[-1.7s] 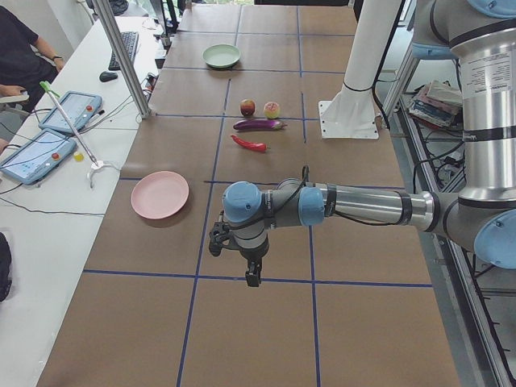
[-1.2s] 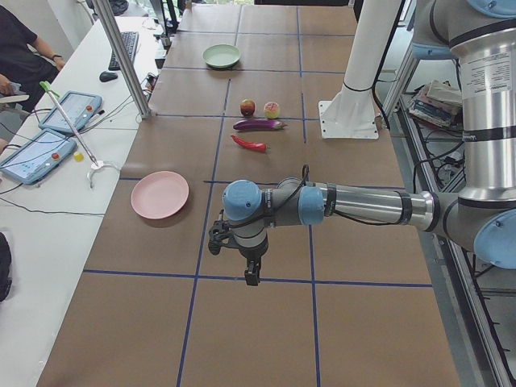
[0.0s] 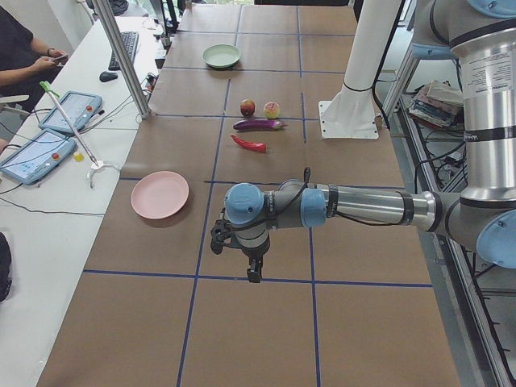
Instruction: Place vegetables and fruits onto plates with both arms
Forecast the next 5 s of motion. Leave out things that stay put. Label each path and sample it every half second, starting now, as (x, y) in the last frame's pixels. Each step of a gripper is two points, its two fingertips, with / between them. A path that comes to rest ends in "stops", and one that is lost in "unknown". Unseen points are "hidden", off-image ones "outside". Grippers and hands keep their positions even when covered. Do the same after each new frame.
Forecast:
yellow-pink peach: (272, 110) (272, 110) (272, 110) (272, 110) (272, 110) (272, 110) (272, 110) (272, 110) (271, 109) (266, 102) (248, 78)
robot's left gripper: (258, 277)/(262, 248) (257, 275)/(262, 246) (255, 274)/(260, 246) (254, 273)/(259, 245) (252, 271)/(257, 243) (252, 267)/(257, 239) (252, 266)/(257, 238) (252, 266)/(258, 238) (252, 266)/(257, 238) (251, 260)/(256, 232) (239, 215)/(246, 190)
robot's right gripper: (265, 8)/(264, 1) (264, 8)/(263, 2) (251, 16)/(251, 10) (248, 42)/(250, 36) (251, 77)/(256, 69) (253, 106)/(260, 96) (262, 114)/(268, 103) (265, 116)/(271, 104) (268, 118)/(273, 107) (264, 106)/(269, 98) (249, 71)/(253, 65)

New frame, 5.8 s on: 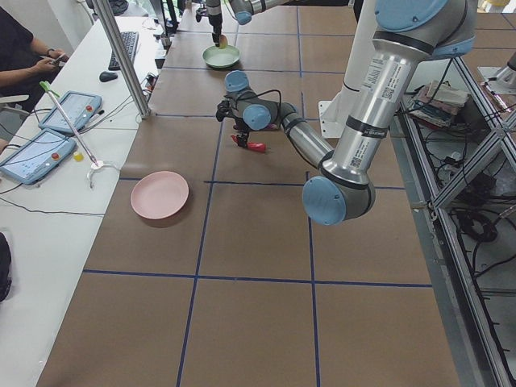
yellow-pink peach: (221, 41) (218, 45) (215, 50) stops
red pomegranate: hidden hidden (248, 107) (248, 107) (248, 107) (248, 107) (248, 107) (248, 107) (247, 106) (241, 100) (236, 94)
red chili pepper: (249, 145) (249, 145) (249, 145) (223, 158) (197, 171) (171, 186) (158, 198) (159, 202) stops
robot's left gripper: (246, 148)/(253, 132) (254, 152)/(261, 139) (258, 153)/(263, 143) (255, 147)/(256, 143) (220, 158)/(220, 153) (188, 192)/(187, 187) (169, 197)/(167, 188) (166, 197)/(164, 179) (167, 195)/(165, 177) (172, 194)/(170, 176) (179, 183)/(176, 164)
robot's right gripper: (220, 49)/(222, 42) (217, 50)/(219, 42) (216, 47)/(219, 40) (227, 65)/(232, 59) (238, 85)/(245, 78) (247, 99)/(255, 92) (250, 104)/(259, 96) (243, 112)/(254, 104) (243, 111)/(255, 103) (243, 111)/(255, 103) (240, 109)/(251, 103)

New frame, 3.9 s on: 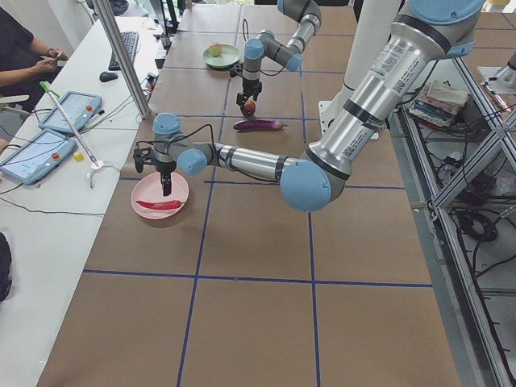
red pomegranate: (248, 107) (242, 101) (237, 95) (232, 88) (229, 74) (227, 60) (226, 52) hidden hidden hidden (226, 52)
purple eggplant: (259, 125) (259, 125) (259, 125) (259, 125) (259, 125) (259, 125) (250, 125) (232, 124) (214, 123) (182, 159) (164, 182)
robot's left gripper: (166, 195)/(164, 177) (172, 195)/(169, 176) (176, 187)/(173, 168) (205, 155)/(201, 137) (233, 126)/(228, 109) (255, 124)/(250, 110) (264, 129)/(260, 117) (260, 128)/(259, 121) (222, 126)/(221, 121) (176, 164)/(176, 159) (169, 191)/(171, 179)
robot's right gripper: (243, 111)/(255, 103) (243, 111)/(255, 103) (241, 110)/(252, 104) (226, 89)/(237, 84) (217, 59)/(224, 52) (222, 54)/(227, 46) (222, 54)/(228, 45) (220, 51)/(227, 43) (220, 45)/(226, 38) (234, 39)/(239, 34) (238, 37)/(243, 32)

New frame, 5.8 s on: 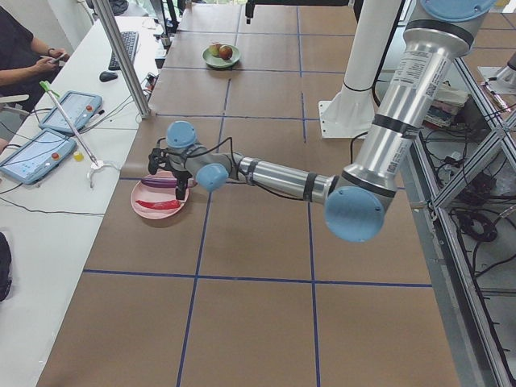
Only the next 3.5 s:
robot's left gripper: (183, 198)/(188, 177) (204, 241)/(214, 217) (224, 259)/(233, 232) (246, 252)/(252, 225) (265, 251)/(269, 224) (273, 257)/(276, 229) (275, 262)/(277, 233) (272, 264)/(274, 235)
robot's right gripper: (250, 27)/(253, 21) (256, 14)/(257, 7) (260, 9)/(259, 2) (261, 8)/(260, 2) (264, 10)/(264, 4) (268, 12)/(268, 6) stops

